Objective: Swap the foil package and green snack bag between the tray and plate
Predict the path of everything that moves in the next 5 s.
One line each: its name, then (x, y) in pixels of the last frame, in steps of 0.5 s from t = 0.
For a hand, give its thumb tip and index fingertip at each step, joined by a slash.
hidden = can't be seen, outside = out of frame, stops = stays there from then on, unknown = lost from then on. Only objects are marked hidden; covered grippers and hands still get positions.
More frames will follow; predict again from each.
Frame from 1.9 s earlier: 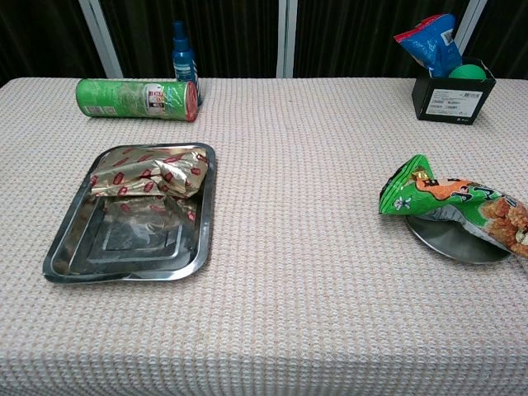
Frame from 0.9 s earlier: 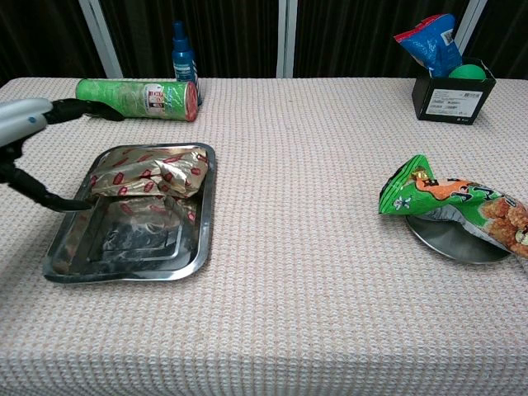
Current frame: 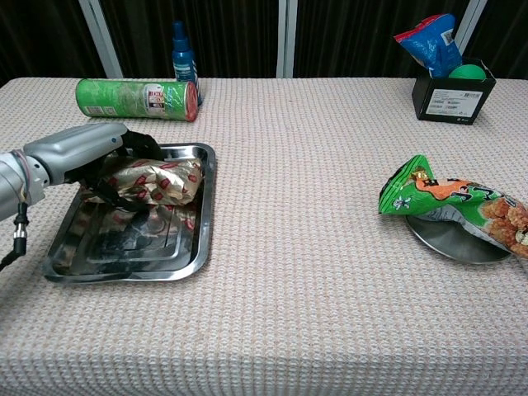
gold foil package: (144, 181) (167, 154) (270, 134) (278, 148) stops
green snack bag: (458, 205) (458, 205) (458, 205) (458, 205) (458, 205) (457, 205) (456, 202) (432, 164) (318, 179) (308, 215) (308, 215)
left robot hand: (145, 207)/(163, 159) (177, 173)/(183, 128) (274, 153)/(283, 109) (273, 167)/(300, 99) (120, 179)/(145, 105) outside outside outside outside outside outside
right robot hand: outside outside outside outside outside (485, 231)/(460, 146) (478, 225)/(463, 163) (446, 185)/(436, 134) (339, 200)/(319, 154) (342, 200)/(292, 92) (306, 177)/(273, 89)

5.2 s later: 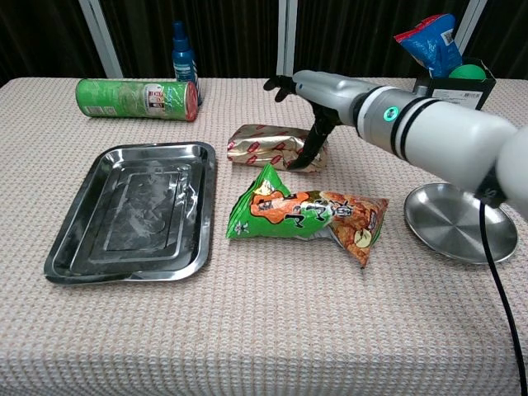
gold foil package: (278, 148) (283, 147) (298, 144) (405, 126) (445, 190) (449, 206) stops
green snack bag: (308, 215) (308, 215) (308, 215) (308, 215) (307, 215) (305, 216) (305, 214) (305, 214) (303, 215) (285, 208) (182, 128)
rectangular metal tray: (136, 212) (136, 212) (136, 212) (136, 212) (136, 212) (136, 212) (136, 212) (136, 212) (136, 212) (133, 212) (124, 213)
left robot hand: outside outside outside outside outside outside (53, 226)/(96, 139) (219, 236)/(270, 143) (278, 244)/(321, 171) (279, 225)/(306, 186) (180, 140)/(200, 92)
right robot hand: (289, 167)/(265, 87) (286, 163)/(273, 107) (301, 154)/(295, 121) (409, 137)/(398, 96) (454, 207)/(434, 149) (473, 236)/(435, 139) outside outside outside outside outside

